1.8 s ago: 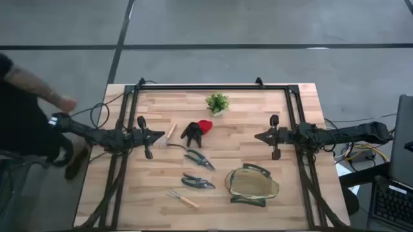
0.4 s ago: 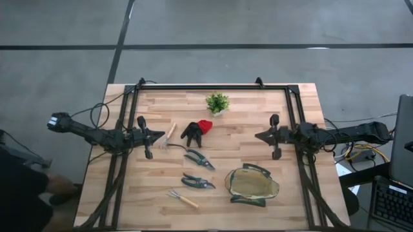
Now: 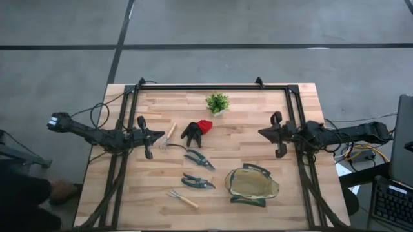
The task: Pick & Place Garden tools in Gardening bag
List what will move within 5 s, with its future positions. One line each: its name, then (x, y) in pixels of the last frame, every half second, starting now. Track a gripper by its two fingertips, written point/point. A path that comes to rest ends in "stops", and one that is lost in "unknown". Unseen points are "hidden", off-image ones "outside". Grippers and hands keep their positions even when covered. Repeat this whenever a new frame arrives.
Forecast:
robot's right gripper: (258, 131)/(258, 131) (255, 128)/(255, 128) (249, 132)/(249, 132) (232, 129)/(232, 129) (206, 149)/(206, 149) (193, 158)/(194, 153) (190, 164)/(191, 158) (192, 164)/(192, 159) (193, 157)/(194, 153) (195, 159)/(196, 154) (195, 160)/(195, 158)

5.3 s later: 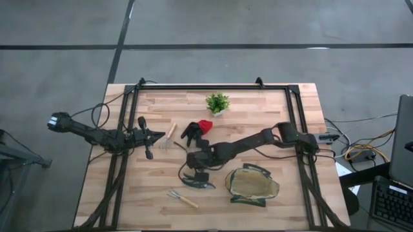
robot's right gripper: (194, 161)/(194, 160) (202, 162)/(202, 161) (240, 178)/(239, 176) (247, 184)/(247, 183) (244, 183)/(245, 181) (242, 183)/(242, 179) (239, 186)/(238, 179) (225, 168)/(224, 161) (208, 146)/(208, 140) (201, 133)/(202, 126) (202, 127)/(203, 121)

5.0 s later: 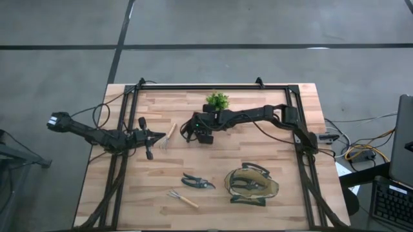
black and red gloves: (196, 130) (196, 130) (196, 131) (194, 133) (193, 138) (201, 152) (218, 164) (229, 171) (239, 178) (247, 183) (246, 182)
robot's right gripper: (202, 127)/(203, 121) (203, 124)/(203, 124) (203, 124)/(203, 124) (199, 127)/(199, 127) (198, 131)/(198, 130) (207, 143)/(207, 143) (233, 156)/(233, 156) (255, 170)/(256, 170) (263, 174)/(263, 174) (259, 183)/(259, 182) (261, 179)/(261, 179)

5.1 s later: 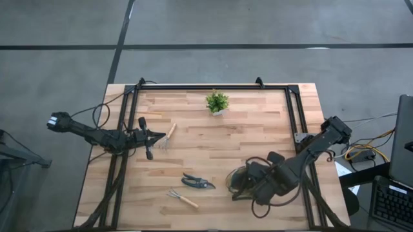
black and red gloves: (246, 182) (245, 184) (246, 185) (247, 184) (248, 185) (248, 181) (245, 171) (237, 161) (230, 152) stops
tan and green gardening bag: (252, 183) (252, 185) (252, 185) (252, 185) (252, 185) (250, 181) (246, 171) (238, 161) (230, 151) (230, 149) (229, 147)
robot's right gripper: (262, 177)/(262, 177) (254, 184)/(255, 183) (260, 182)/(262, 176) (254, 175)/(256, 166) (254, 170)/(255, 164) (245, 163)/(245, 163) (236, 152)/(236, 152) (226, 139)/(226, 139) (225, 136)/(225, 136) (225, 137)/(226, 134) (227, 150)/(227, 144)

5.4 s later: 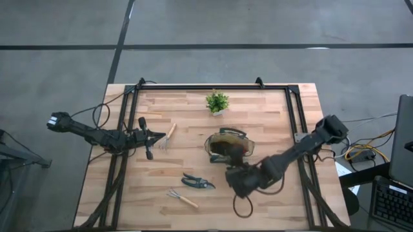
robot's right gripper: (227, 166)/(226, 162) (225, 165)/(225, 162) (225, 163)/(225, 160) (225, 160)/(225, 160) (226, 165)/(226, 165) (226, 167)/(226, 165) (225, 172)/(225, 171) (225, 171)/(225, 171) (225, 165)/(225, 165) (226, 161)/(226, 161) (226, 158)/(226, 158)

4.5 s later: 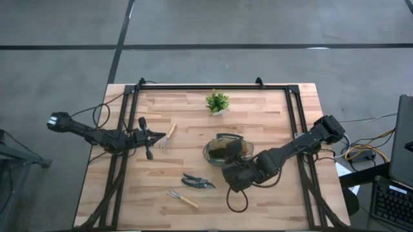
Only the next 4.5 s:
robot's right gripper: (226, 161)/(226, 161) (226, 158)/(226, 158) (228, 155)/(228, 155) (230, 156)/(230, 156) (233, 152)/(233, 152) (234, 154)/(234, 154) (237, 155)/(237, 155) (237, 155)/(237, 154) (236, 158)/(237, 152) (238, 161)/(238, 153)

